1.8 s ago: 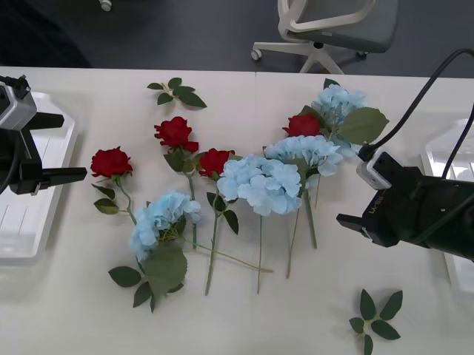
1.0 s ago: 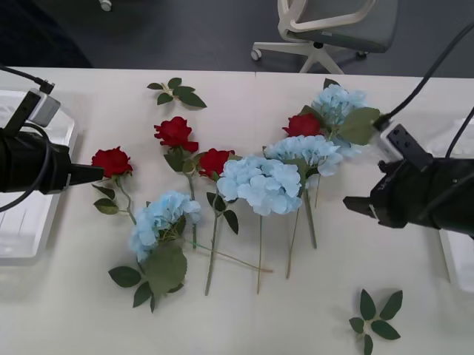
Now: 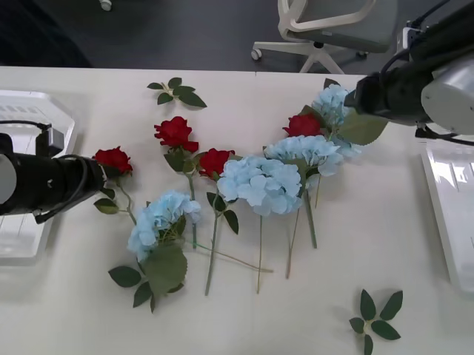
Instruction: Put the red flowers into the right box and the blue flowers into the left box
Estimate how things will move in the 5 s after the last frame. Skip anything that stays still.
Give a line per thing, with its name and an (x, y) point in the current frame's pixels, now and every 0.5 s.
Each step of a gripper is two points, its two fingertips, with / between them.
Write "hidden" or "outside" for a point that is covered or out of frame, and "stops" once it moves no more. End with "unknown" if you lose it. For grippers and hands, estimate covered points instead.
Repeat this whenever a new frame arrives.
red rose: (122, 201) (122, 201) (122, 201) (122, 201) (123, 200) (120, 188) (108, 162) (97, 136) (69, 136) (47, 142) (81, 122)
blue hydrangea: (341, 131) (341, 131) (341, 131) (341, 131) (341, 132) (346, 128) (357, 117) (369, 105) (387, 88) (409, 106) (416, 159)
green leaf sprig: (145, 285) (145, 285) (145, 285) (145, 285) (121, 294) (84, 307) stops
robot's left gripper: (118, 175)/(84, 195) (135, 184)/(96, 195) (142, 182)/(105, 192) (144, 188)/(108, 197) (132, 191)/(121, 193) (122, 174)/(122, 174) (119, 148)/(119, 148) (108, 123)/(108, 123) (93, 140)/(93, 139) (57, 161)/(57, 161) (105, 138)/(105, 138)
robot's right gripper: (350, 101)/(393, 110) (358, 103)/(400, 118) (354, 103)/(395, 119) (330, 121)/(371, 132) (315, 126)/(352, 139) (322, 144)/(356, 157) (330, 147)/(339, 150) (342, 134)/(343, 134) (394, 94)/(395, 94) (412, 125)/(413, 125) (404, 169)/(405, 169)

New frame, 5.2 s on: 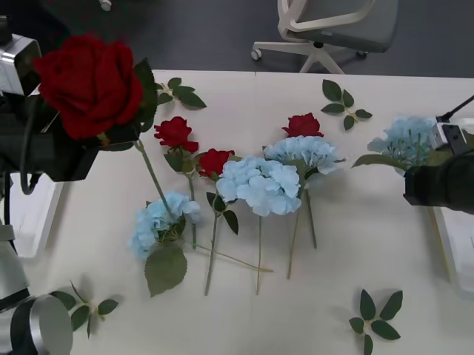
red rose: (102, 111) (159, 92) (163, 98) (179, 100) (207, 84) stops
blue hydrangea: (415, 173) (387, 200) (381, 189) (372, 201) stops
robot's left gripper: (134, 127)/(134, 127) (185, 110)/(185, 110) (188, 115)/(188, 114) (204, 114)/(204, 114) (229, 109)/(229, 109) stops
robot's right gripper: (411, 188)/(412, 188) (381, 213)/(382, 213) (384, 192)/(421, 195) (394, 186)/(440, 185) (417, 147)/(461, 123) (356, 180)/(384, 141) (328, 220)/(351, 175) (262, 217)/(281, 169) (227, 196)/(247, 153) (200, 205)/(220, 159) (208, 186)/(212, 176)

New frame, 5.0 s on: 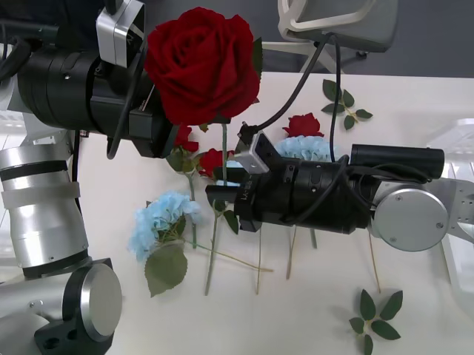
red rose: (206, 82) (211, 72) (218, 62) (315, 18) (473, 26) hidden hidden hidden hidden hidden hidden
robot's left gripper: (229, 109)/(229, 109) (226, 119)/(231, 99) (219, 145)/(238, 77) (223, 147)/(241, 80) (219, 166)/(231, 110) (173, 164)/(154, 140) (191, 166)/(157, 159) (210, 168)/(172, 170) (210, 161)/(173, 172) (204, 157)/(167, 167) (205, 155)/(170, 165)
robot's right gripper: (208, 186)/(212, 176) (212, 170)/(213, 170) (214, 161)/(215, 161) (286, 114)/(286, 114) (439, 119)/(439, 118) outside outside outside outside outside outside

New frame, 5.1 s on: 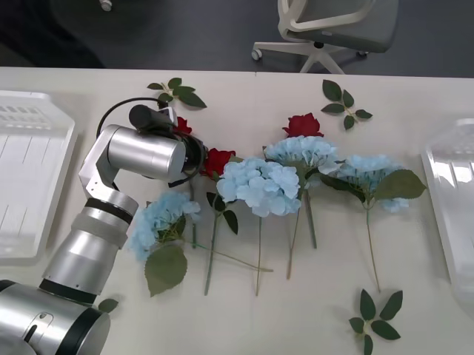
red rose with drooping petal: (181, 169) (185, 168) (189, 154) (189, 127) (193, 110) (172, 124) (135, 156) (107, 169) (144, 164) (192, 151) (208, 141)
robot's left gripper: (206, 152)/(172, 161) (198, 157)/(187, 159) (196, 145)/(195, 145) (180, 111)/(180, 111) (198, 93)/(197, 93) (190, 114)/(190, 114) (149, 196)/(149, 196) (129, 202)/(129, 201) (176, 193)/(176, 192) (207, 178)/(207, 178) (219, 165)/(219, 164)
robot's right gripper: outside outside outside outside outside outside (360, 149)/(382, 127) (310, 171)/(327, 145) (303, 224)/(318, 192) (294, 282)/(304, 245) (243, 274)/(253, 233)

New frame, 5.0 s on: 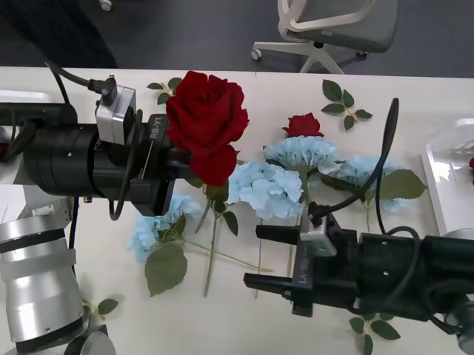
red rose with drooping petal: (208, 141) (223, 131) (223, 130) (222, 128) (222, 129) (223, 130) (224, 126) (226, 115) (267, 111) (362, 73) (468, 26)
robot's left gripper: (219, 165)/(219, 164) (236, 154)/(236, 153) (236, 154)/(236, 153) (236, 154)/(236, 153) (236, 154)/(236, 153) (236, 154)/(236, 153) (236, 154)/(236, 153) (230, 177)/(240, 132) (228, 188)/(242, 124) (229, 183)/(242, 119) (254, 185)/(245, 143)
robot's right gripper: (243, 274)/(253, 233) (237, 242)/(250, 208) (236, 233)/(249, 199) (210, 209)/(224, 178) (204, 226)/(216, 193) (204, 222)/(210, 203) (207, 211)/(207, 211) (205, 200)/(205, 199) (236, 194)/(236, 193) (309, 182)/(309, 181) (436, 107)/(436, 107)

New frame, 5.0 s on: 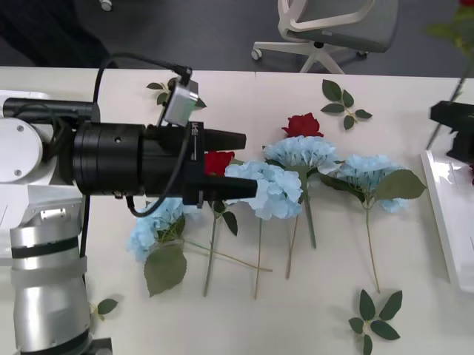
blue hydrangea: (176, 240) (176, 240) (176, 240) (176, 240) (176, 240) (176, 240) (176, 240) (175, 242) (164, 227) (146, 204) (107, 165)
large blue hydrangea: (261, 208) (261, 208) (261, 208) (261, 208) (261, 208) (261, 208) (261, 208) (261, 208) (259, 208) (256, 209) (251, 216)
robot's left gripper: (254, 185)/(245, 143) (212, 210)/(179, 199) (171, 215)/(134, 239) (167, 211)/(135, 250) (181, 210)/(155, 250) (194, 218)/(171, 257) (197, 225)/(175, 262) (196, 240)/(186, 256) (190, 245)/(190, 246) (162, 216)/(161, 216) (118, 178)/(117, 178)
robot's right gripper: (436, 107)/(436, 107) outside outside outside outside outside (462, 196)/outside (397, 232)/(432, 222) (360, 215)/(390, 208) (346, 213)/(375, 208) (345, 225)/(372, 223)

